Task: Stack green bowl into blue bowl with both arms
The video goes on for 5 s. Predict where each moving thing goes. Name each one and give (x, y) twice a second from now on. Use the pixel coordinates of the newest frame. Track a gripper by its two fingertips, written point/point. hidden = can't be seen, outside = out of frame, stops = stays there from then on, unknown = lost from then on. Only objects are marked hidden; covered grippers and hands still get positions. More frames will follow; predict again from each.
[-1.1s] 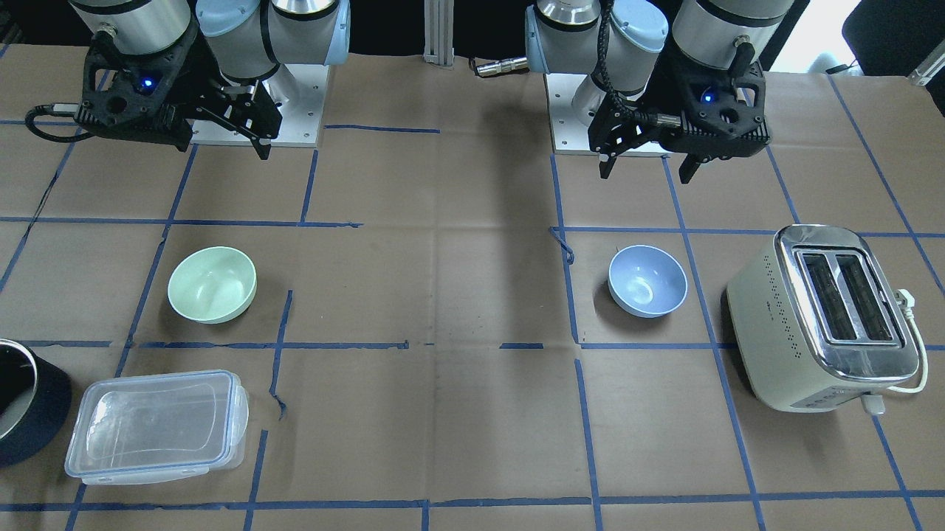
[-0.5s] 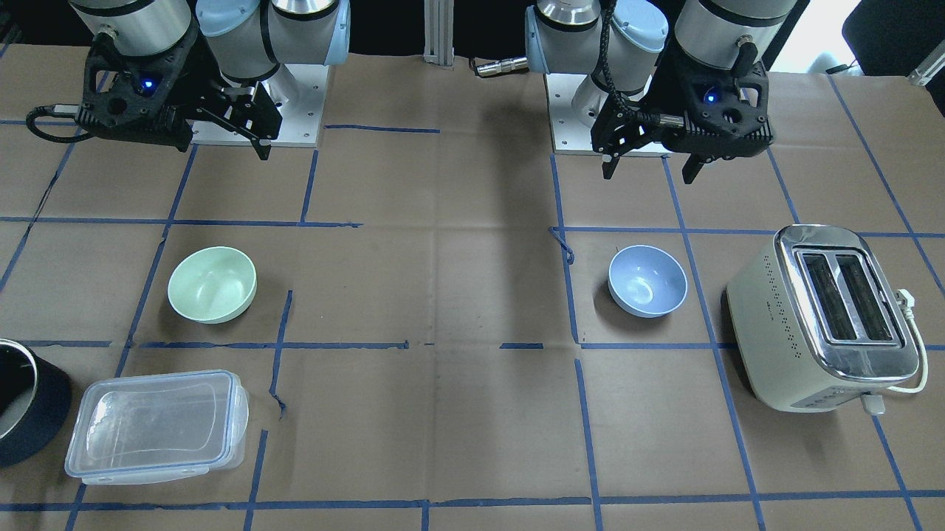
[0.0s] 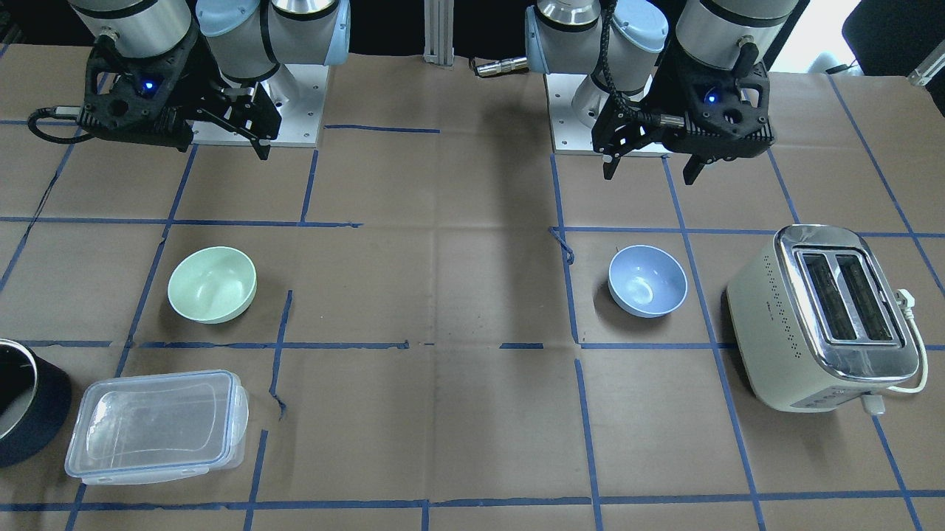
green bowl: (211, 285) (211, 285) (211, 285) (211, 285) (211, 285) (203, 287) (193, 289) (178, 266) (161, 226) (163, 218) (169, 217)
blue bowl: (647, 280) (647, 280) (647, 280) (647, 280) (647, 280) (636, 290) (623, 303) (560, 314) (467, 324) (443, 327) (434, 327)
robot's left gripper: (683, 179)/(611, 175) (692, 193)/(626, 192) (667, 235)/(612, 233) (640, 262)/(591, 260) (629, 280)/(591, 278) (613, 284)/(607, 283) (601, 293)/(599, 293) (511, 316)/(508, 316) (418, 315)/(416, 315) (406, 312)/(402, 311) (417, 312)/(381, 302)
robot's right gripper: (264, 153)/(190, 145) (199, 163)/(124, 159) (130, 179)/(64, 178) (156, 237)/(98, 234) (187, 272)/(134, 269) (192, 280)/(153, 279) (168, 284)/(163, 284) (127, 275)/(125, 275) (96, 228)/(93, 228) (113, 216)/(110, 216) (115, 216)/(112, 216)

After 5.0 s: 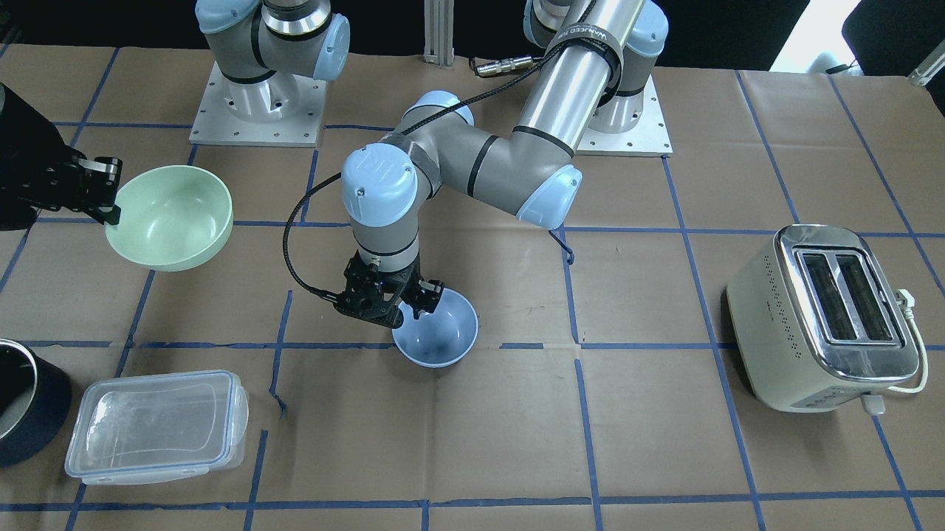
green bowl: (168, 217) (179, 225) (209, 235) (305, 251) (401, 267) (429, 291) (434, 316) stops
robot's left gripper: (416, 312)/(382, 303) (462, 275)/(403, 259) (574, 209)/(508, 195) (619, 212)/(549, 200) (632, 215)/(561, 205) (634, 213)/(563, 204) (633, 204)/(562, 195) (634, 201)/(563, 192) (634, 200)/(563, 191) (632, 200)/(561, 191) (636, 191)/(565, 184)
robot's right gripper: (115, 216)/(112, 216) (119, 219)/(115, 219) (141, 230)/(138, 230) (228, 242)/(225, 242) (361, 260)/(358, 260) (390, 293)/(388, 293) (390, 310)/(388, 310) (398, 312)/(381, 312) (397, 300)/(341, 297) (335, 218)/(268, 209) (298, 160)/(228, 147)

